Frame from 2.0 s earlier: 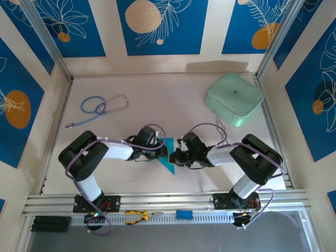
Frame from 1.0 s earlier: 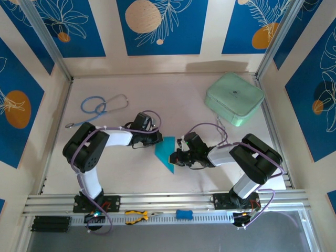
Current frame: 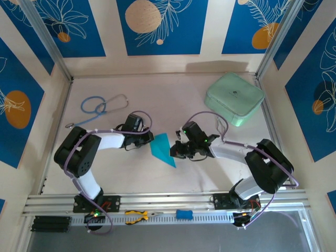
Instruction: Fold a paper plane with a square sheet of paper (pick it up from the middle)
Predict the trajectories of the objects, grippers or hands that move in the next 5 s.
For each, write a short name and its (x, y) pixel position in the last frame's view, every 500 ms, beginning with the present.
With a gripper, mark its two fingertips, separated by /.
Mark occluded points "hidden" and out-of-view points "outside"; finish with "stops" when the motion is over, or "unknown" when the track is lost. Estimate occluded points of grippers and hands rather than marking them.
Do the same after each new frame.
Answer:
robot's left gripper: (152, 139)/(153, 138) (152, 139)/(153, 138) (150, 128)/(151, 127) (153, 142)/(154, 142) (154, 144)/(155, 144) (149, 139)/(149, 139) (147, 134)/(148, 133) (161, 147)/(162, 147) stops
robot's right gripper: (170, 155)/(171, 155) (163, 153)/(164, 153) (164, 158)/(164, 158) (163, 160)/(163, 160) (163, 160)/(163, 160) (163, 160)/(163, 160) (163, 160)/(164, 160) (164, 160)/(164, 160) (164, 157)/(165, 157) (168, 162)/(169, 162) (176, 171)/(177, 171)

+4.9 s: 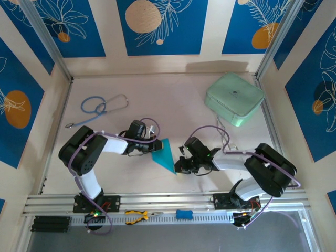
robot's right gripper: (175, 170)/(176, 170) (172, 168)/(173, 168) (179, 172)/(181, 173) (176, 166)/(182, 169) (175, 167)/(179, 169) (175, 169)/(180, 172) (176, 170)/(181, 173) (175, 169)/(180, 172) (174, 165)/(179, 168) (173, 164)/(177, 166) (173, 161)/(175, 162)

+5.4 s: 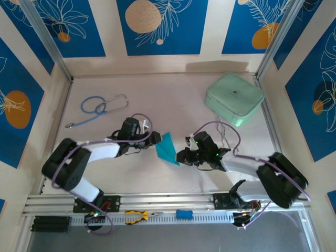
folded turquoise paper: (167, 149) (170, 148) (173, 148) (174, 148) (173, 149) (172, 150) (171, 152) stops
robot's left gripper: (157, 141)/(161, 139) (134, 135)/(143, 132) (118, 138)/(129, 134) (114, 140)/(125, 135) (129, 141)/(137, 138) (141, 141)/(146, 139) (148, 144)/(152, 142) (164, 148)/(166, 147) (166, 151)/(168, 151) stops
robot's right gripper: (176, 158)/(177, 159) (190, 142)/(191, 141) (188, 150)/(189, 149) (168, 165)/(174, 161) (178, 154)/(181, 154) (176, 158)/(178, 159) (169, 160)/(171, 162) (176, 151)/(179, 153) (181, 151)/(184, 153) (180, 151)/(185, 155) (177, 151)/(182, 154)

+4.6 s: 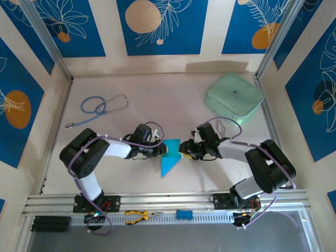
robot's left gripper: (167, 152)/(168, 152) (167, 152)/(168, 152) (167, 152)/(168, 152) (167, 152)/(168, 152) (167, 152)/(168, 152) (167, 152)/(168, 151) (155, 146)/(162, 145) (164, 164)/(172, 168) (166, 163)/(174, 169) (165, 163)/(171, 168) (165, 163)/(169, 166)
robot's right gripper: (179, 151)/(184, 154) (177, 151)/(181, 154) (174, 147)/(178, 149) (175, 147)/(179, 149) (173, 144)/(177, 146) (174, 146)/(175, 146) (178, 145)/(178, 145) (181, 148)/(181, 148) stops

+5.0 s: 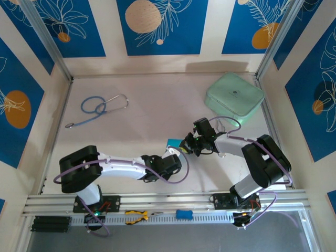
robot's left gripper: (165, 163)/(169, 166) (165, 162)/(170, 166) (166, 162)/(169, 165) (166, 162)/(169, 165) (165, 163)/(169, 165) (166, 164)/(167, 165) (168, 165)/(169, 165) (170, 166)/(171, 167) (172, 166)/(173, 166) stops
robot's right gripper: (180, 147)/(181, 148) (181, 148)/(181, 148) (181, 148)/(181, 148) (181, 147)/(181, 148) (181, 147)/(181, 147) (181, 147)/(181, 147) (182, 142)/(188, 147) (190, 143)/(196, 148) (190, 149)/(195, 152) (183, 152)/(186, 153) (175, 154)/(176, 155)

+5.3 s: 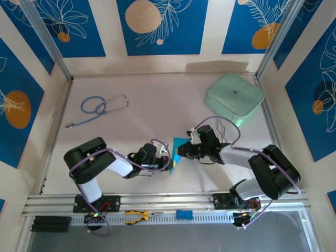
robot's left gripper: (174, 164)/(175, 164) (174, 164)/(174, 164) (174, 164)/(174, 164) (174, 163)/(174, 163) (173, 163)/(173, 163) (172, 163)/(172, 162) (172, 163)/(172, 163) (172, 163)/(174, 162) (172, 165)/(172, 165) (172, 166)/(172, 166) (169, 169)/(170, 169)

